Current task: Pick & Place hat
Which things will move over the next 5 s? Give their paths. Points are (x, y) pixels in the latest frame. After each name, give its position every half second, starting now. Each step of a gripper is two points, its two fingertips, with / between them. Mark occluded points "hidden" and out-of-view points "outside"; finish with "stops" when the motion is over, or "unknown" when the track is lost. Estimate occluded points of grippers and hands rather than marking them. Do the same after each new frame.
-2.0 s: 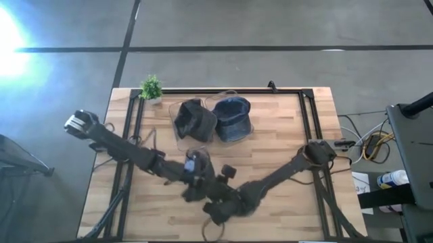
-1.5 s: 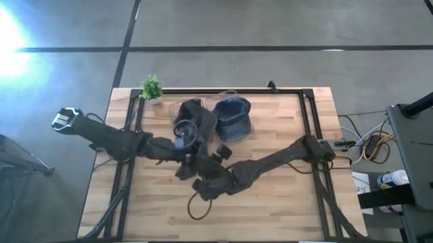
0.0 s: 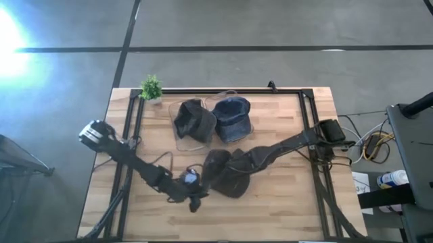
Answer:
black cap: (227, 173) (219, 174) (211, 175) (206, 177) (205, 178) (206, 178) (206, 182) (201, 180) (198, 182) stops
robot's left gripper: (207, 190)/(208, 194) (199, 176)/(200, 180) (186, 187)/(189, 189) (185, 185)/(188, 187) (184, 184)/(187, 185) (186, 180)/(189, 181) (192, 183)/(194, 185) (183, 189)/(184, 191) (180, 191)/(181, 193) (180, 195)/(183, 199) (177, 191)/(181, 195)
robot's right gripper: (242, 171)/(245, 168) (220, 191)/(222, 187) (228, 186)/(230, 182) (225, 190)/(227, 186) (223, 190)/(225, 186) (220, 191)/(222, 187) (221, 191)/(222, 187) (221, 190)/(223, 186) (219, 192)/(222, 188) (216, 192)/(221, 187) (215, 192)/(220, 186)

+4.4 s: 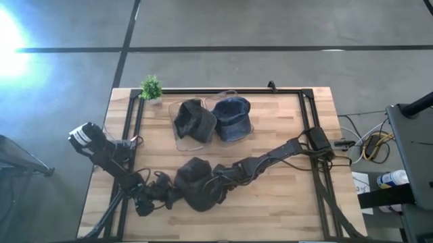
black cap: (198, 184) (196, 184) (196, 184) (199, 177) (200, 173) (196, 167) (190, 130) (191, 115) (191, 114) (193, 121) (200, 126)
black cap: (195, 121) (195, 121) (195, 121) (195, 121) (195, 121) (195, 121) (195, 121) (195, 121) (193, 122) (188, 127) (185, 128)
clear plastic container: (191, 126) (191, 126) (191, 126) (191, 126) (191, 126) (191, 126) (191, 126) (191, 126) (190, 126) (185, 132) (183, 133)
robot's left gripper: (181, 193)/(184, 196) (177, 192)/(181, 196) (181, 191)/(186, 195) (189, 187)/(193, 192) (195, 186)/(196, 190) (196, 186)/(196, 186) (195, 154)/(195, 154) (197, 133)/(197, 133) (199, 133)/(199, 134) (196, 140)/(198, 141) (192, 139)/(192, 139)
robot's right gripper: (216, 192)/(220, 187) (215, 192)/(220, 186) (213, 192)/(219, 187) (213, 191)/(219, 185) (210, 188)/(216, 182) (219, 189)/(224, 181) (223, 183)/(229, 176) (230, 183)/(236, 176) (231, 184)/(237, 177) (231, 184)/(236, 177) (215, 171)/(222, 166)

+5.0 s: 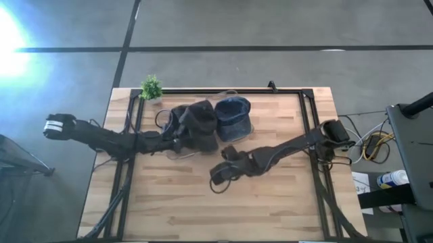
black cap: (200, 126) (202, 126) (202, 126) (202, 126) (202, 122) (188, 117) (177, 116) (175, 118) (173, 126) (170, 125) (172, 123)
robot's left gripper: (192, 139)/(192, 139) (192, 136)/(192, 136) (190, 139)/(191, 139) (197, 138)/(200, 139) (201, 137)/(201, 138) (186, 133)/(186, 133) (176, 140)/(176, 140) (175, 141)/(175, 142) (174, 145)/(176, 147) (175, 144)/(179, 147) (177, 137)/(181, 140)
robot's right gripper: (215, 171)/(222, 166) (215, 163)/(222, 159) (220, 163)/(227, 159) (220, 164)/(227, 159) (222, 164)/(229, 160) (222, 164)/(230, 160) (221, 165)/(229, 161) (221, 167)/(228, 162) (218, 165)/(225, 160) (205, 151)/(212, 146) (196, 134)/(203, 130)

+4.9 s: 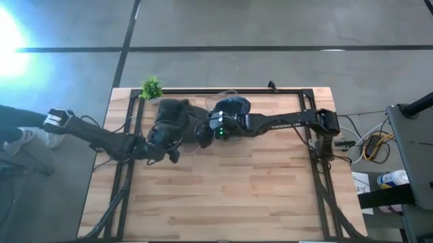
black cap: (172, 122) (174, 124) (175, 125) (175, 125) (178, 125) (180, 124) (181, 124) (181, 124) (181, 124) (182, 124) (191, 109)
black cap: (188, 124) (188, 125) (188, 126) (189, 127) (196, 126) (202, 125) (202, 125) (202, 125) (202, 125) (203, 124) (209, 114)
navy blue cap: (232, 119) (232, 119) (232, 119) (232, 118) (237, 115) (241, 113) (241, 113) (241, 113) (241, 113) (241, 112) (253, 106)
clear plastic container: (187, 128) (186, 130) (187, 132) (189, 134) (195, 131) (201, 128) (202, 128) (202, 128) (202, 128) (202, 128) (208, 119)
clear plastic container: (229, 117) (229, 117) (229, 117) (229, 117) (233, 114) (237, 112) (237, 112) (237, 112) (237, 112) (238, 112) (250, 107)
robot's left gripper: (178, 139)/(182, 143) (180, 145)/(184, 149) (175, 150)/(179, 153) (176, 150)/(180, 153) (169, 153)/(173, 156) (169, 147)/(173, 150) (171, 140)/(176, 143) stops
robot's right gripper: (198, 134)/(205, 130) (195, 141)/(202, 136) (196, 138)/(202, 133) (180, 136)/(185, 129) (186, 139)/(191, 131) (191, 133)/(197, 125) (204, 129)/(211, 123) (214, 130)/(221, 128) (210, 132)/(217, 131) (205, 131)/(209, 130) (207, 114)/(207, 114)

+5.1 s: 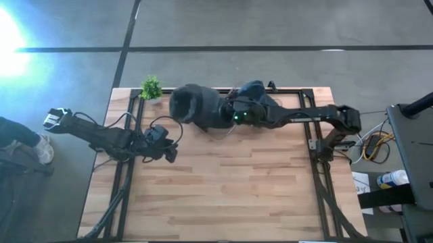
black cap: (193, 105) (214, 107) (211, 110) (212, 112) (216, 114) (217, 115) (217, 115) (217, 115) (217, 115) (216, 117) (215, 120)
black cap: (211, 111) (214, 113) (214, 113) (214, 113) (216, 115) (216, 116) (216, 116) (216, 116) (216, 116) (216, 118) (215, 121)
navy blue cap: (256, 104) (256, 103) (256, 103) (256, 103) (256, 103) (256, 103) (255, 104) (255, 106) (254, 107) (252, 111) (250, 115)
clear plastic container: (253, 106) (254, 105) (254, 105) (254, 105) (254, 105) (254, 105) (254, 106) (253, 107) (253, 107) (251, 110) (249, 114)
robot's left gripper: (173, 141)/(178, 144) (173, 142)/(178, 145) (173, 143)/(178, 146) (173, 143)/(178, 146) (173, 143)/(177, 146) (173, 143)/(177, 146) (181, 150)/(186, 152) (181, 140)/(186, 140) (181, 133)/(186, 133) (182, 125)/(187, 126) (186, 114)/(191, 115)
robot's right gripper: (208, 111)/(208, 111) (226, 113)/(226, 113) (223, 124)/(223, 124) (223, 128)/(226, 126) (227, 133)/(234, 130) (237, 134)/(244, 129) (268, 117)/(277, 114) (279, 87)/(285, 88) (272, 99)/(275, 98) (266, 117)/(269, 116) (264, 126)/(267, 125)

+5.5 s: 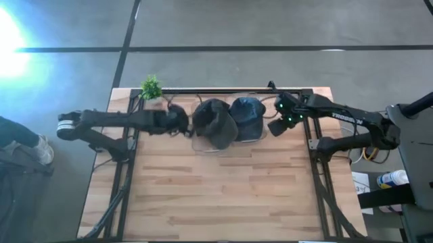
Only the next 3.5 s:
black cap: (214, 123) (213, 118) (213, 113) stops
black cap: (214, 124) (213, 120) (213, 116) stops
clear plastic container: (212, 127) (211, 122) (211, 117) stops
robot's left gripper: (181, 120)/(186, 122) (197, 159)/(201, 162) (198, 144)/(203, 146) (197, 150)/(201, 153) (195, 149)/(199, 152) (198, 145)/(202, 148) (197, 144)/(200, 147) (197, 147)/(200, 151)
robot's right gripper: (276, 128)/(278, 127) (274, 133)/(276, 132) (274, 137)/(276, 136) (266, 139)/(267, 138) (264, 142)/(265, 141) (249, 148)/(251, 146) (252, 153)/(253, 150) (249, 158)/(249, 156)

